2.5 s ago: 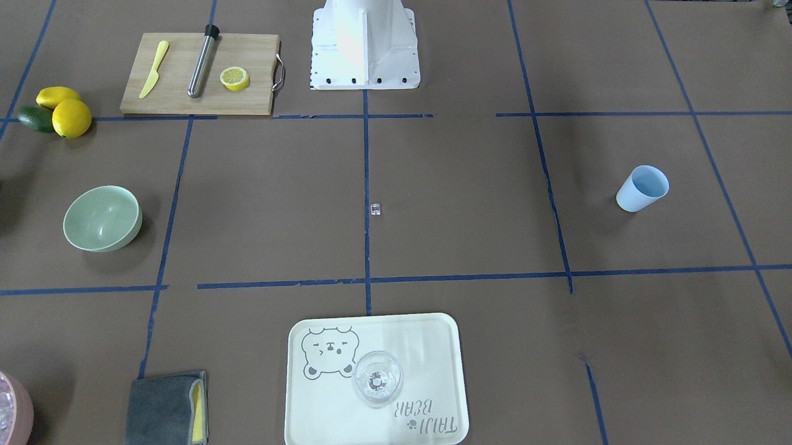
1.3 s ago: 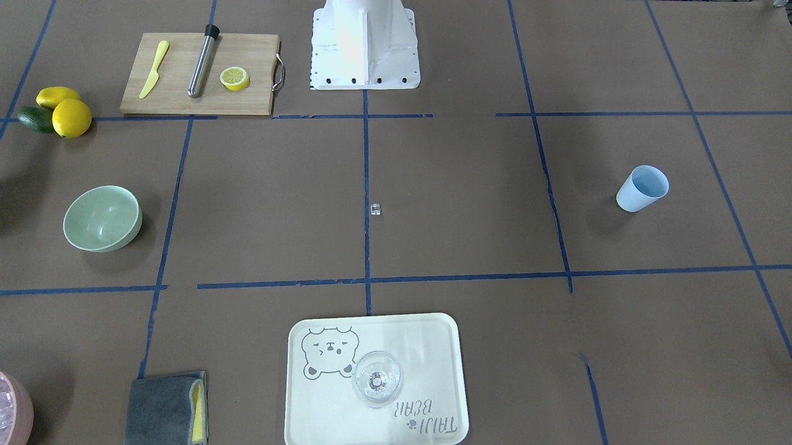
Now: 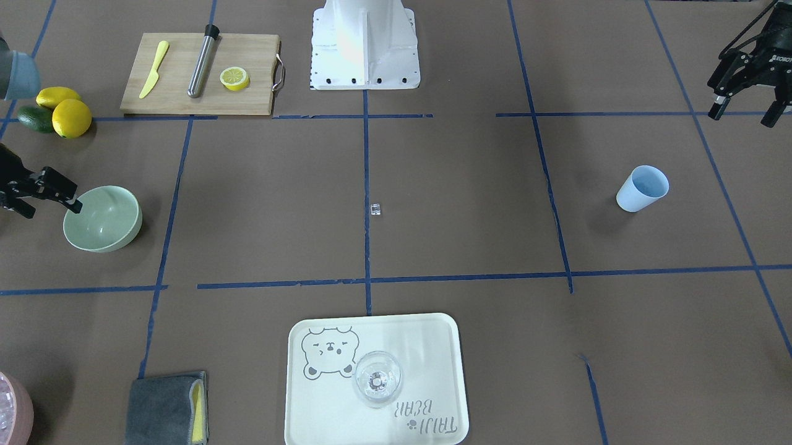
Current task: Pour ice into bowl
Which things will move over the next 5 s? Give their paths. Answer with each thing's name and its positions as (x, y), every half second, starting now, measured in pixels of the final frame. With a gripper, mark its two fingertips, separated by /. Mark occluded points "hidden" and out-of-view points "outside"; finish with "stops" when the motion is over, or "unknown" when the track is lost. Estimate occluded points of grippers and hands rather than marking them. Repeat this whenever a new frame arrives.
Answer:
green bowl: (103, 219) (103, 219) (111, 211) (120, 201) (135, 192) (220, 181) (304, 170) (377, 160) (424, 157) (452, 163) (479, 169)
robot's left gripper: (765, 126)/(716, 119) (767, 129)/(716, 123) (765, 129)/(714, 123) (738, 125)/(692, 120) (718, 123)/(674, 117) (683, 136)/(646, 136) (661, 150)/(625, 150) (651, 165)/(614, 167) (646, 171)/(609, 174) (650, 175)/(612, 179) (664, 180)/(626, 185)
robot's right gripper: (78, 211)/(34, 216) (89, 218)/(49, 223) (87, 221)/(74, 222) (95, 207)/(93, 207) (113, 203)/(112, 203) (178, 199)/(176, 199) (279, 180)/(277, 180) (348, 157)/(346, 157) (405, 160)/(403, 160) (440, 166)/(437, 165) (448, 169)/(445, 169)

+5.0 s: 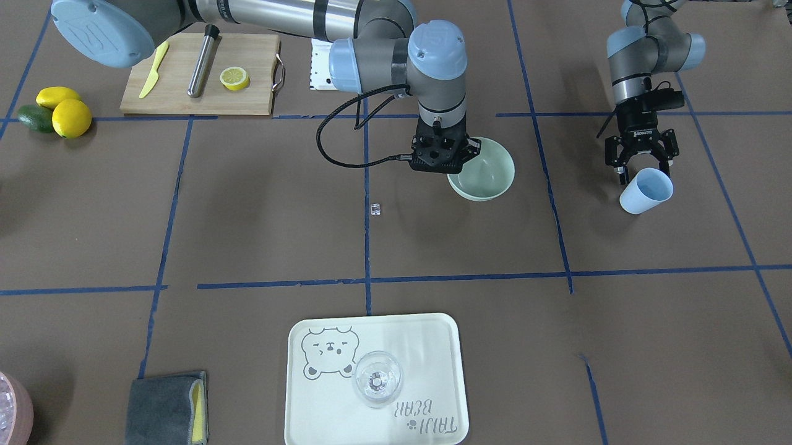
green bowl: (481, 169) (480, 179) (475, 191) stops
light blue cup: (646, 190) (646, 190) (646, 190) (646, 192) (646, 195) (646, 195) (645, 191) (619, 193) (593, 196) (569, 190) (546, 179)
robot's left gripper: (664, 180)/(627, 185) (659, 182)/(622, 187) (657, 185)/(620, 190) (660, 195)/(623, 201) (670, 202)/(633, 210) (661, 209)/(630, 214) (665, 208)/(627, 210) (642, 213)/(601, 216) (619, 214)/(579, 218) (583, 207)/(547, 213) (542, 189)/(514, 196)
robot's right gripper: (448, 170)/(446, 169) (449, 179)/(447, 179) (444, 190)/(442, 190) (456, 194)/(433, 192) (468, 192)/(427, 188) (470, 193)/(428, 190) (462, 199)/(419, 195) (403, 206)/(360, 203) (377, 211)/(335, 207) (364, 207)/(321, 205) (358, 203)/(316, 202)

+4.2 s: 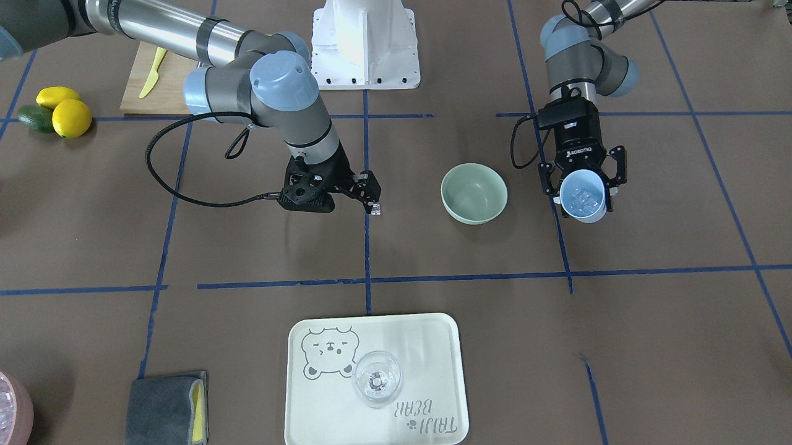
light blue cup: (583, 197) (560, 185) (537, 174) (527, 167) (531, 165) (532, 163) (532, 161) (531, 159) (533, 155) (531, 150) (517, 147)
pile of ice cubes: (583, 199) hidden hidden hidden hidden (468, 194) (468, 197) stops
robot's left gripper: (608, 212)/(569, 218) (563, 202)/(530, 207) (537, 183)/(513, 191) (535, 176)/(524, 187) (533, 173)/(532, 184) (532, 170)/(534, 182) (532, 170)/(534, 181) (533, 169)/(534, 181) (538, 162)/(528, 178) (550, 157)/(526, 174) (538, 161)/(502, 168)

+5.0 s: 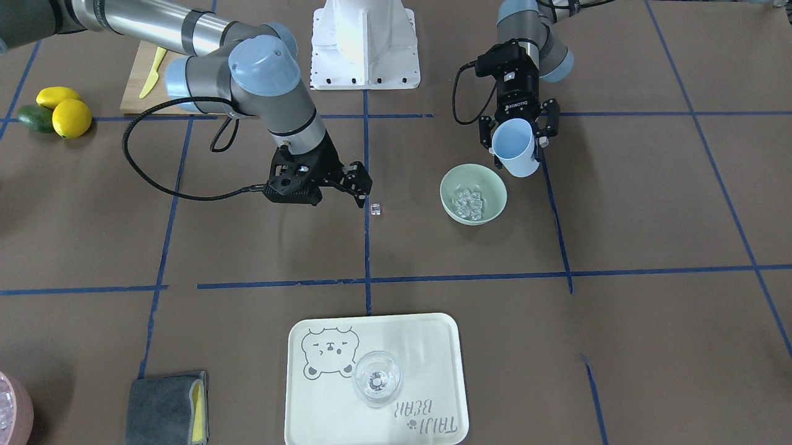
light blue cup: (516, 147) (557, 146) (598, 144) (639, 142) (658, 151) (657, 165) (652, 178) (651, 180) (650, 184) (651, 189) (651, 192)
robot's left gripper: (536, 161)/(500, 167) (529, 162)/(492, 161) (575, 165)/(538, 165) (653, 158)/(614, 159) (678, 168)/(642, 167) (672, 184)/(639, 184) (667, 194)/(635, 195) (666, 196)/(634, 197) (661, 200)/(629, 201) (666, 205)/(632, 205) (675, 205)/(631, 204)
robot's right gripper: (361, 205)/(318, 203) (361, 205)/(318, 203) (362, 204)/(320, 203) (364, 203)/(322, 202) (372, 199)/(329, 199) (377, 198)/(334, 197) stops

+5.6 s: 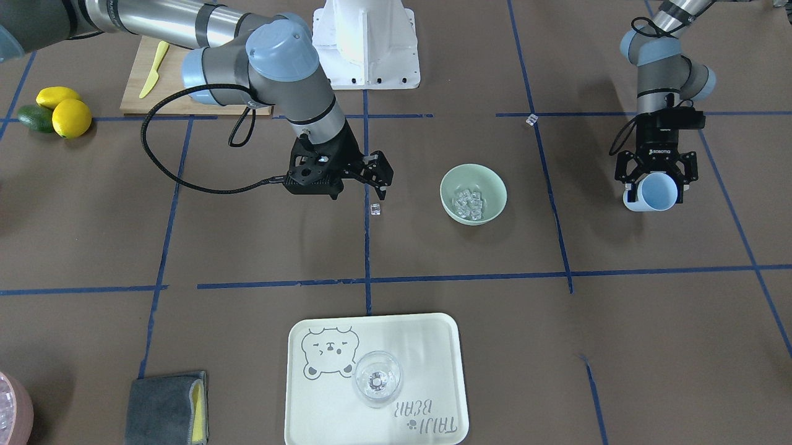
robot's left gripper: (677, 204)/(633, 203) (677, 204)/(633, 203) (680, 201)/(637, 199) (670, 198)/(628, 196) (673, 189)/(632, 186) (680, 178)/(639, 175) (680, 167)/(639, 161) (680, 150)/(638, 141) (685, 148)/(638, 139) (712, 173)/(658, 165) (759, 209)/(697, 206)
robot's right gripper: (382, 197)/(338, 197) (382, 197)/(338, 197) (383, 195)/(340, 195) (383, 194)/(340, 195) (383, 194)/(340, 194) (384, 192)/(341, 193) (385, 189)/(343, 190) (391, 185)/(349, 187) (427, 189)/(383, 190) (462, 194)/(419, 195) (461, 192)/(424, 192)

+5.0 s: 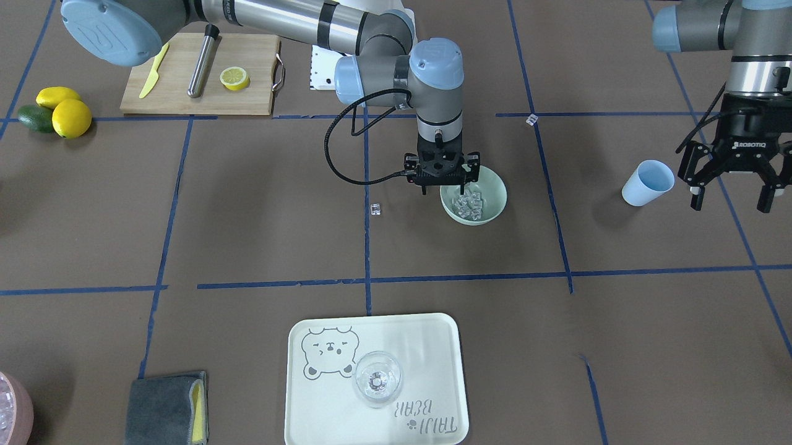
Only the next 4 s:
green bowl: (474, 194) (477, 190) (423, 181) (361, 171) (294, 164) (155, 185) (103, 197) (69, 206) (66, 209)
pile of ice cubes: (468, 203) (472, 196) (423, 186) (366, 176) (303, 168) (168, 188) (118, 198) (85, 206) (83, 211)
robot's left gripper: (763, 211)/(700, 209) (778, 222)/(712, 220) (768, 215)/(708, 209) outside/(736, 195) outside/(791, 179) outside/(786, 171) stops
robot's right gripper: (460, 192)/(425, 192) (447, 194)/(442, 194) (451, 188)/(449, 188) (380, 162)/(378, 163) (261, 175)/(259, 176) (127, 193)/(125, 194) (51, 205)/(49, 205) (40, 210)/(38, 210) (47, 209)/(23, 209)

